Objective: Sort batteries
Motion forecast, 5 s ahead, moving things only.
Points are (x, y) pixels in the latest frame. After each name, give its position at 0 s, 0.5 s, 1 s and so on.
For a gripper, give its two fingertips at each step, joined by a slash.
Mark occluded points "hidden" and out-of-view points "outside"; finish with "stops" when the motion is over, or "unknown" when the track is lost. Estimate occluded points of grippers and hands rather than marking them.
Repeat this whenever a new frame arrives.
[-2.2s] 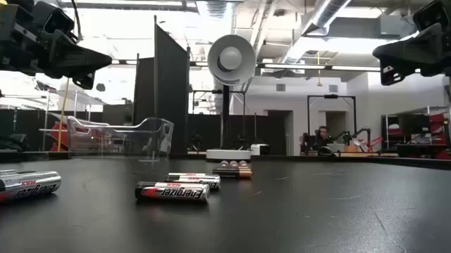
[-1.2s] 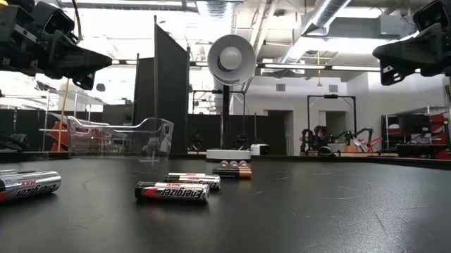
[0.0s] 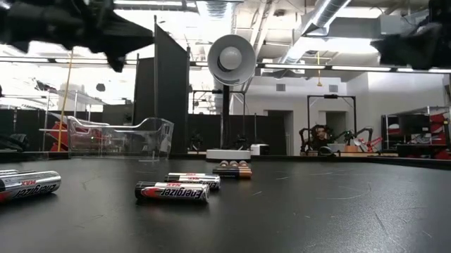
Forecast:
black and copper battery: (224, 164) (224, 164) (224, 164) (224, 164) (224, 164) (224, 164) (224, 164) (222, 161) (217, 142) (213, 123) (209, 108)
left gripper: (154, 37)/(154, 39) (206, 78)/(206, 80) (223, 136)/(224, 135) (219, 151)/(222, 149) (221, 159)/(224, 156) (221, 161)/(225, 159) (223, 166)/(227, 164) (221, 164)/(225, 162) (218, 145)/(221, 143) (215, 126)/(217, 125) (212, 111)/(214, 110)
right gripper: (370, 43)/(371, 45) (381, 0)/(382, 1) outside (365, 1)/(367, 2) (364, 4)/(365, 6) stops

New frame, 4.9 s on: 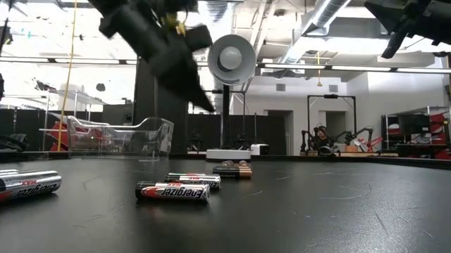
black and copper battery: (209, 108) hidden hidden hidden hidden hidden hidden hidden hidden (165, 29) (161, 63)
left gripper: (212, 111)/(214, 110) outside outside outside outside outside outside outside outside (166, 32)/(170, 30) (161, 66)/(165, 64)

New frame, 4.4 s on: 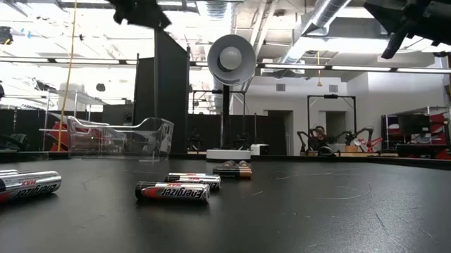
black and copper battery: (166, 22) (162, 56) (158, 90) (157, 118) (160, 122) (157, 135) (159, 144) (159, 148) (159, 151) stops
left gripper: (167, 25)/(171, 23) (162, 59)/(166, 57) (157, 93)/(161, 91) (156, 121)/(159, 120) (160, 125)/(163, 124) (155, 138)/(159, 137) (157, 147)/(161, 146) (158, 148)/(163, 147) (159, 147)/(165, 146) (160, 146)/(168, 145) (165, 110)/(170, 109)

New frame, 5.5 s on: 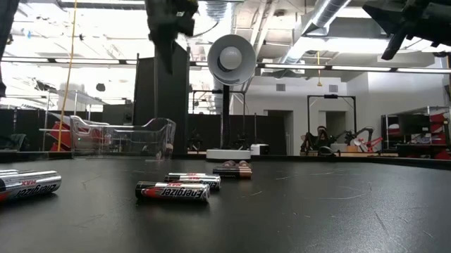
left gripper: (169, 73)/(173, 72) (187, 91)/(190, 91) (204, 110)/(208, 110) (219, 128)/(223, 128) (220, 146)/(227, 145) (221, 162)/(229, 159) (227, 168)/(232, 165) stops

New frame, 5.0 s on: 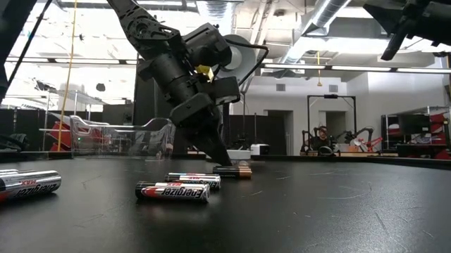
black and copper battery: (228, 164) (232, 152) (236, 139) (240, 115) (223, 128) (218, 143) stops
black and copper battery: (246, 164) (299, 163) (353, 162) (385, 161) stops
left gripper: (228, 167)/(232, 166) (233, 155)/(236, 154) (238, 143)/(240, 142) (242, 119)/(244, 117) (225, 131)/(228, 129) (221, 147)/(223, 144) stops
right gripper: (363, 6)/(364, 8) (361, 8)/(362, 10) (360, 9)/(360, 12) (346, 25)/(347, 27) (335, 89)/(342, 91) (352, 142)/(361, 141) (357, 143)/(366, 141) (355, 142)/(364, 140) (350, 141)/(359, 139) (346, 140)/(355, 139) (355, 138)/(364, 137)

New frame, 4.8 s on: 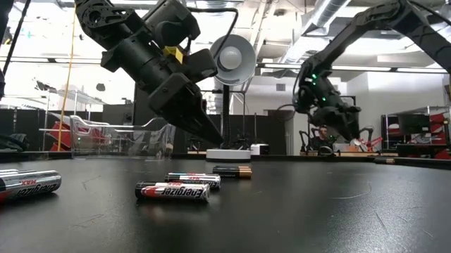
black and copper battery: (220, 141) (220, 141) (222, 139) (223, 138) (235, 121) (242, 111) (245, 107) (244, 110) (242, 113) (241, 115) (240, 117)
left gripper: (222, 144)/(224, 142) (222, 144)/(224, 142) (224, 142)/(226, 140) (225, 141)/(227, 139) (238, 124)/(240, 121) (245, 114)/(247, 111) (248, 109)/(250, 106) (247, 112)/(248, 110) (246, 115)/(247, 113) (245, 117)/(246, 115) (243, 119)/(245, 117)
right gripper: (350, 141)/(358, 139) (362, 135)/(372, 134) (348, 121)/(363, 121) (351, 136)/(373, 136) (341, 135)/(364, 139) (345, 133)/(367, 138) (353, 131)/(370, 135) (358, 127)/(364, 128) (371, 134)/(374, 134) (372, 134)/(375, 134) (348, 126)/(351, 126)

